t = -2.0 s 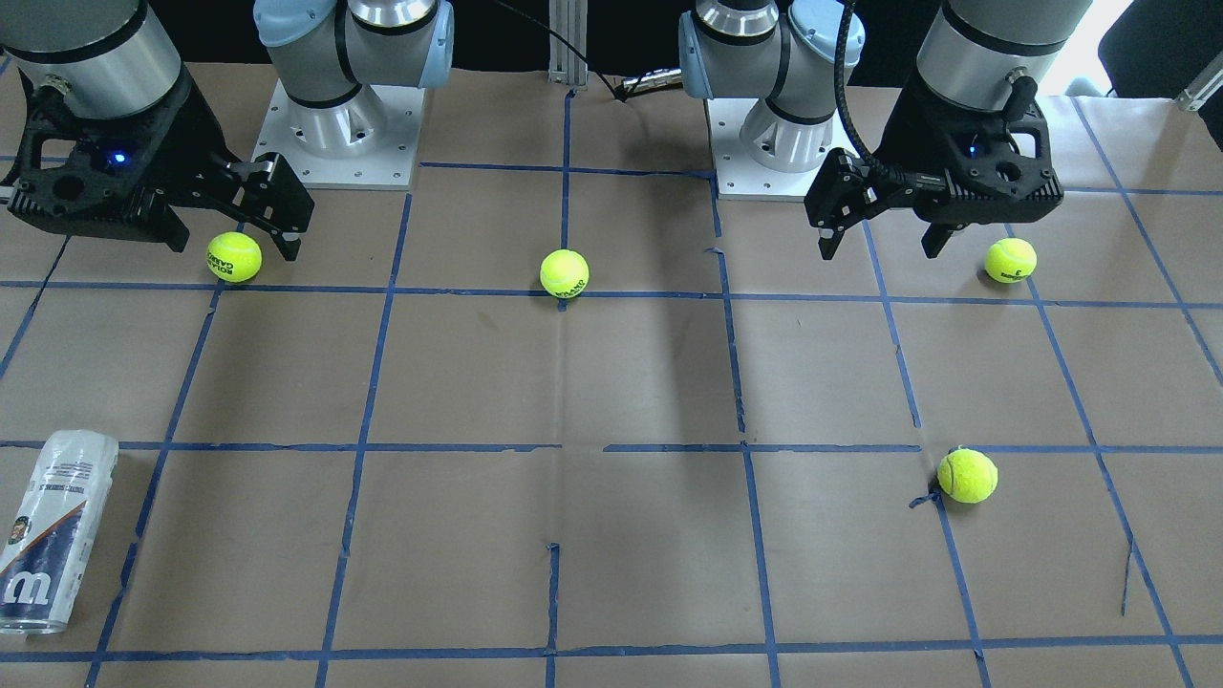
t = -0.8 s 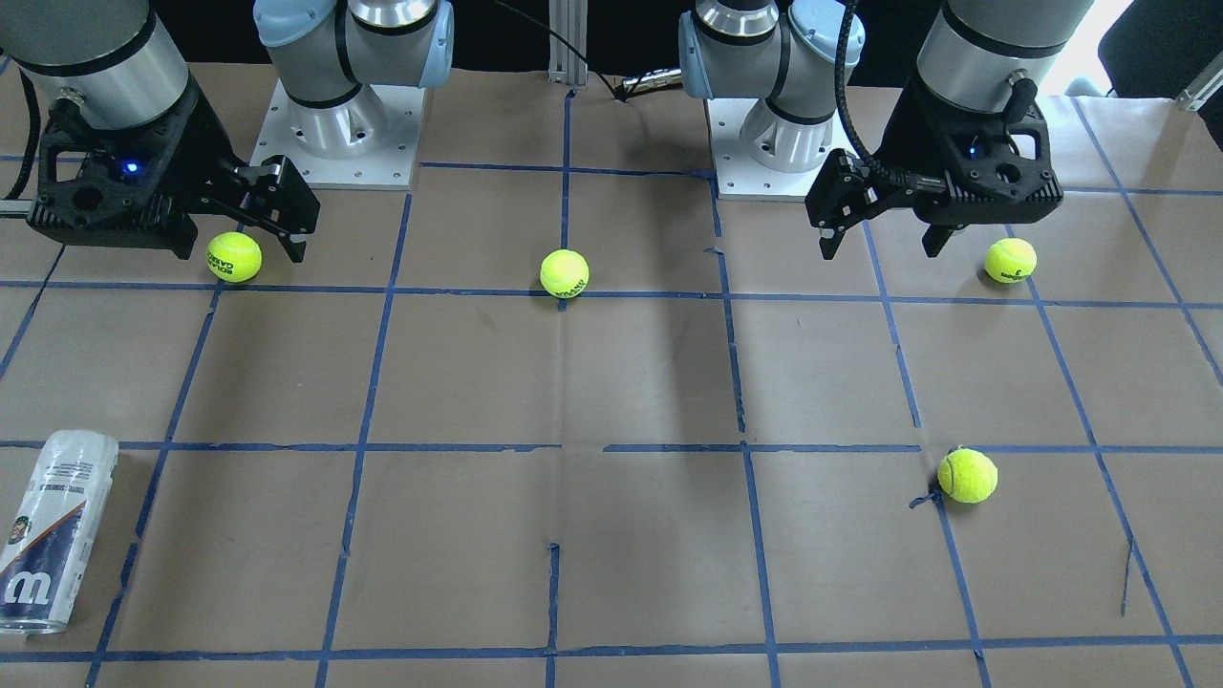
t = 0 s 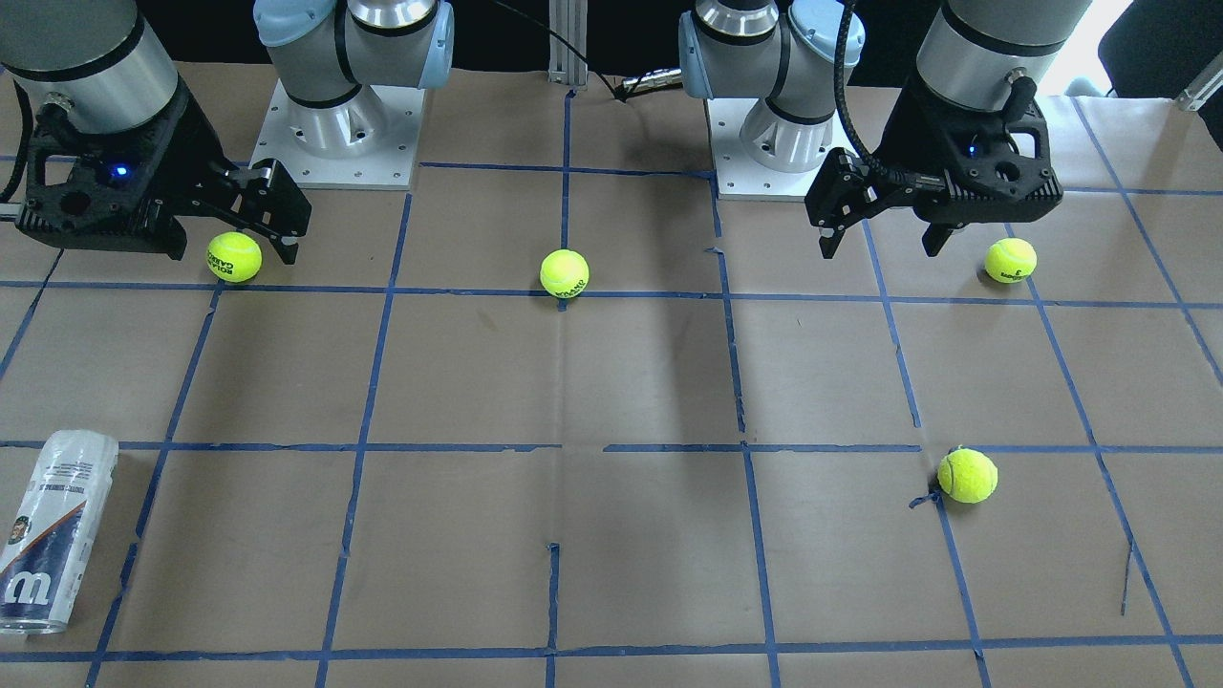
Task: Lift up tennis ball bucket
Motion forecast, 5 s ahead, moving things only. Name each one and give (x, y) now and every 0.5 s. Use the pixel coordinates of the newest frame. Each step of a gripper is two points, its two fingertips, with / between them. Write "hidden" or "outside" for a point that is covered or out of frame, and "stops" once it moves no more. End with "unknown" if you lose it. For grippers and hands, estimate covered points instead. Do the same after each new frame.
robot's right gripper: (289, 255)/(186, 251) (290, 255)/(188, 251) (292, 255)/(190, 251) (293, 255)/(190, 251) (292, 256)/(189, 252) (294, 259)/(192, 255) (297, 260)/(195, 256) (295, 269)/(193, 265) (289, 284)/(186, 280) (200, 371)/(95, 362) (75, 487)/outside

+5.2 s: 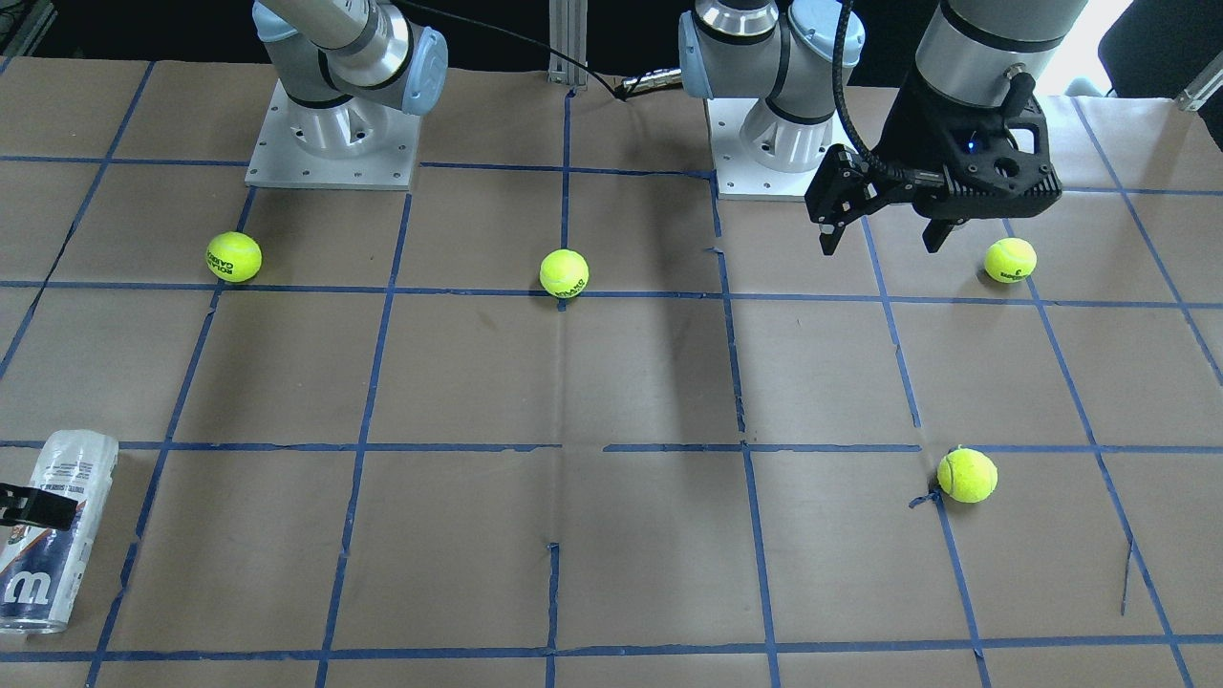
clear tennis ball can: (53, 531) (55, 529) (57, 527) (112, 535) (230, 557) (421, 542) (556, 496) (618, 453) (634, 462) (648, 474) (648, 459)
robot's left gripper: (925, 247)/(830, 250) (924, 247)/(830, 250) (924, 247)/(829, 249) (924, 247)/(829, 249) (924, 247)/(829, 250) (925, 247)/(830, 249) (926, 246)/(831, 249) (926, 245)/(831, 248) (927, 245)/(832, 248) (924, 246)/(831, 248) (951, 269)/(874, 274)
robot's right gripper: (65, 517)/outside (76, 536)/outside (102, 532)/(30, 524) (96, 528)/(36, 526) (192, 547)/(123, 567) (449, 524)/(401, 573) (594, 455)/(572, 507) (624, 426)/(619, 481) (648, 400)/(645, 464) (633, 398)/(626, 464) (472, 379)/(425, 452)

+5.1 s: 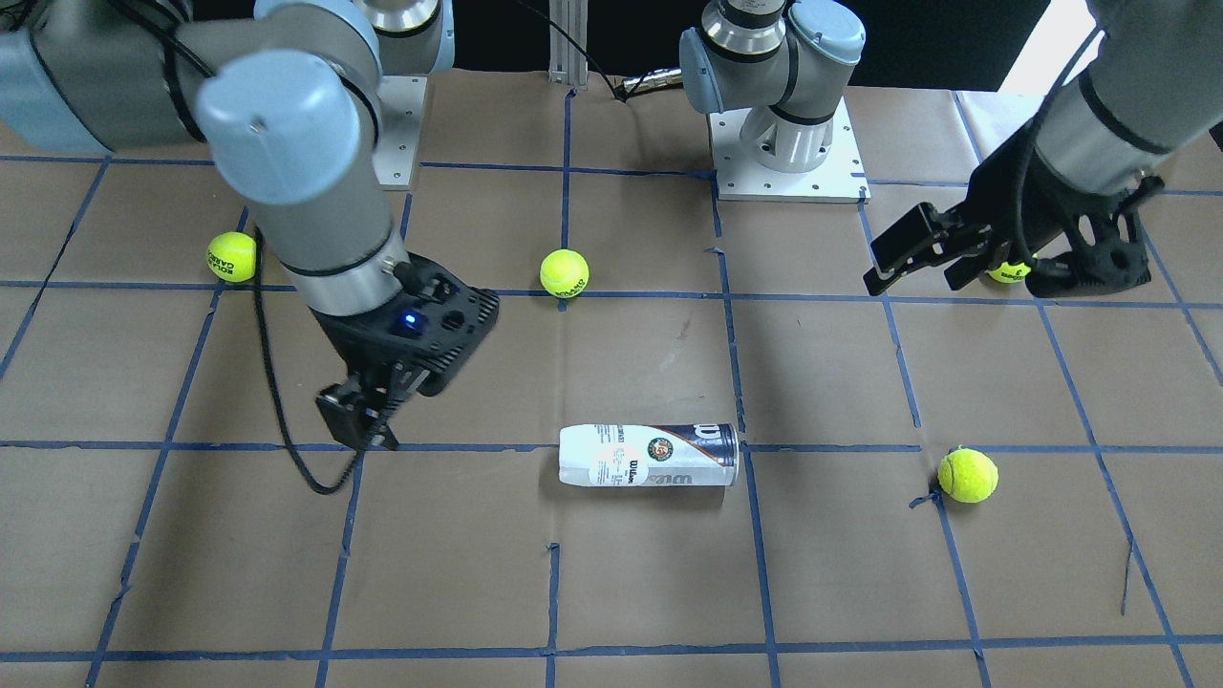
clear tennis ball can: (648, 457) (648, 459) (648, 461) (648, 461) (648, 459) (648, 457) (671, 480) (696, 506) (707, 525) (695, 534) (692, 537)
robot's left gripper: (945, 284)/(870, 289) (885, 413)/(824, 413) (814, 458)/(765, 441) (749, 452)/(712, 433) (726, 456)/(698, 441) (694, 439)/(688, 436) (658, 397)/(655, 396) (688, 439)/(683, 439) (687, 488)/(682, 487) (662, 501)/(657, 499) (664, 502)/(659, 500)
robot's right gripper: (447, 365)/(392, 437) (340, 257)/(242, 308) (268, 201)/(156, 224) (288, 201)/(185, 202) (300, 205)/(200, 201) stops

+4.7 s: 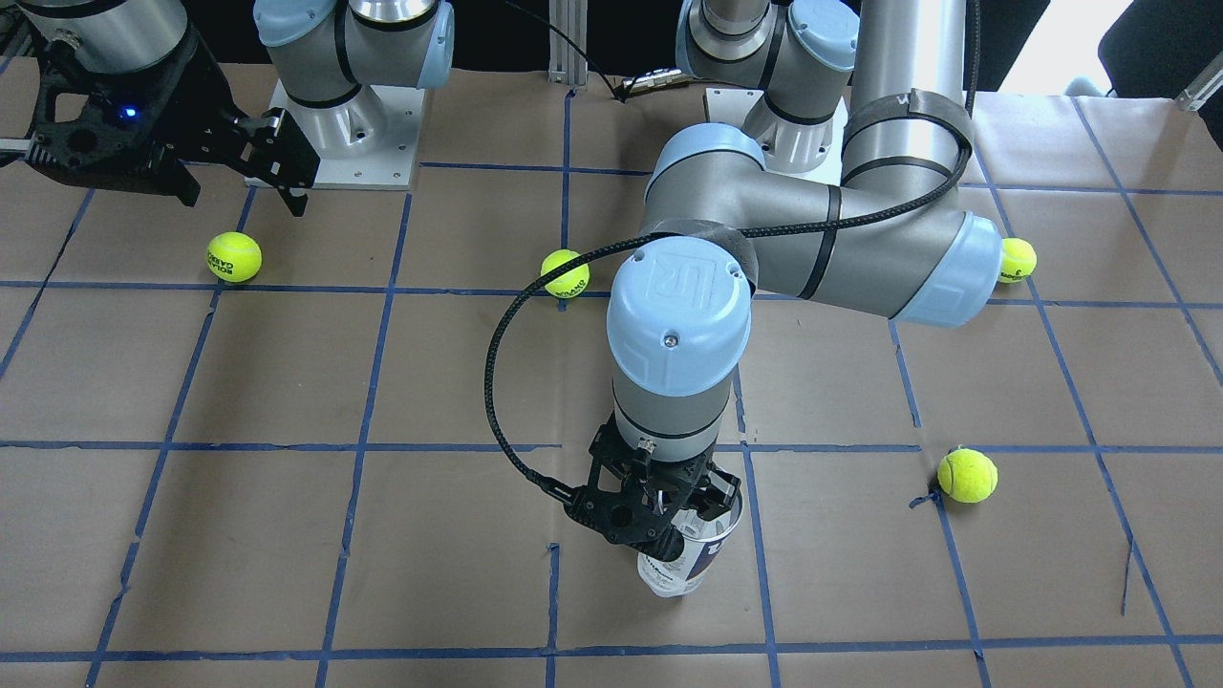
robot's left gripper: (664, 502)/(659, 500) (665, 501)/(658, 498) (699, 479)/(626, 451) (768, 348)/(674, 324) (869, 253)/(778, 252) (887, 240)/(797, 243) (890, 237)/(799, 240) stops
robot's right gripper: (298, 208)/(198, 198) (300, 209)/(200, 200) (300, 242)/(199, 235) (305, 247)/(203, 241) (334, 242)/(233, 238) (337, 242)/(236, 239) (336, 242)/(235, 239) (337, 242)/(236, 239) (336, 241)/(236, 238) (337, 241)/(236, 238) (322, 246)/(222, 240)

